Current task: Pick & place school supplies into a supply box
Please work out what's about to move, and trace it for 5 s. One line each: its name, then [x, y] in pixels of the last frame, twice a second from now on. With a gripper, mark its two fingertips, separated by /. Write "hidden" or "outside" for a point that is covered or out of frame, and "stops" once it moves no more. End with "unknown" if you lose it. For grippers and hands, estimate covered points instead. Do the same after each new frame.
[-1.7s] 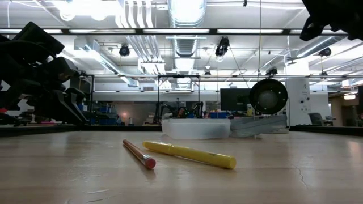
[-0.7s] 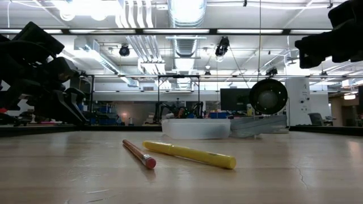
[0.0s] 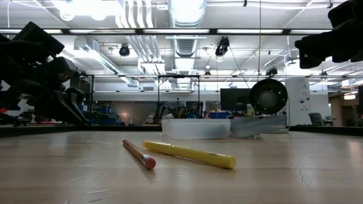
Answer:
robot's left gripper: [84, 123]/[81, 124] [106, 87]/[104, 85] [111, 61]/[108, 58] [98, 66]/[94, 63] [87, 55]/[80, 53] [110, 79]/[103, 78] [126, 80]/[118, 80] [127, 75]/[119, 76] [128, 76]/[119, 77] [144, 102]/[134, 104] [162, 96]/[153, 98]

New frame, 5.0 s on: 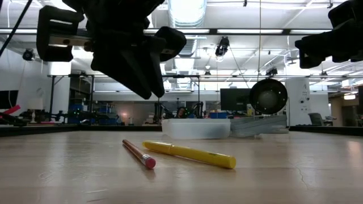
yellow highlighter pen: [189, 154] [189, 154] [189, 154] [189, 154] [189, 154] [189, 154] [186, 153] [189, 141] [196, 115] [197, 104] [192, 94]
robot's left gripper: [162, 96]/[153, 98] [167, 83]/[158, 84] [179, 82]/[170, 82] [191, 135]/[182, 136] [189, 142]/[179, 144] [187, 158]/[178, 161] [181, 160]/[179, 161] [187, 137]/[186, 138] [195, 113]/[194, 114] [197, 107]/[196, 107] [193, 97]/[192, 98]

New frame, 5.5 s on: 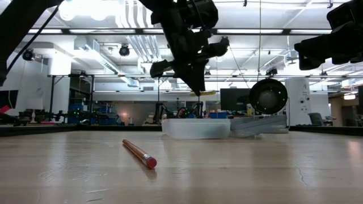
yellow highlighter pen: [203, 93] [208, 100] [210, 105] [212, 103] hidden hidden hidden hidden hidden hidden hidden
robot's left gripper: [203, 96]/[202, 96] [209, 102]/[207, 103] [215, 104]/[213, 105] [214, 104]/[212, 105] [211, 105]/[209, 107] [214, 104]/[207, 108] [222, 101]/[214, 106] [231, 93]/[220, 100] [219, 91]/[203, 97] [167, 104]/[145, 108] [153, 96]/[123, 99]

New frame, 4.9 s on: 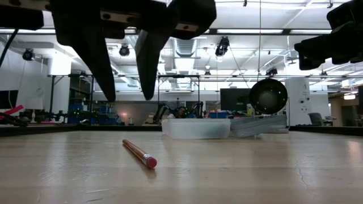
orange pencil with eraser: [139, 154] [139, 154] [139, 154] [139, 154] [139, 154] [135, 154] [138, 144] [143, 132] [160, 117] [181, 103] [189, 102]
robot's left gripper: [149, 100]/[120, 102] [166, 111]/[134, 116] [166, 144]/[135, 151] [164, 166]/[136, 172] [168, 163]/[137, 169] [148, 173]/[143, 174] [145, 173]/[144, 173] [154, 149]/[153, 150] [175, 105]/[174, 105] [195, 100]/[195, 100] [200, 107]/[200, 107]

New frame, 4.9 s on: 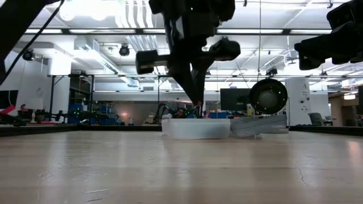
robot's left gripper: [200, 106]/[200, 106] [200, 108]/[200, 108] [199, 110]/[199, 110] [202, 109]/[199, 110] [205, 108]/[201, 109] [217, 100]/[212, 102] [231, 88]/[228, 90] [263, 72]/[263, 74] [274, 93]/[275, 96] [268, 105]/[269, 107] [263, 115]/[264, 117]

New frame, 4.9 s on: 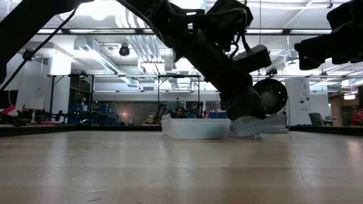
robot's left gripper: [264, 115]/[265, 117] [262, 116]/[263, 118] [274, 106]/[276, 107] [269, 110]/[270, 112] [265, 117]/[266, 118] [266, 117]/[267, 119] [263, 121]/[264, 122] [263, 122]/[263, 122] [265, 120]/[265, 120] [271, 119]/[271, 119] [266, 122]/[266, 122]

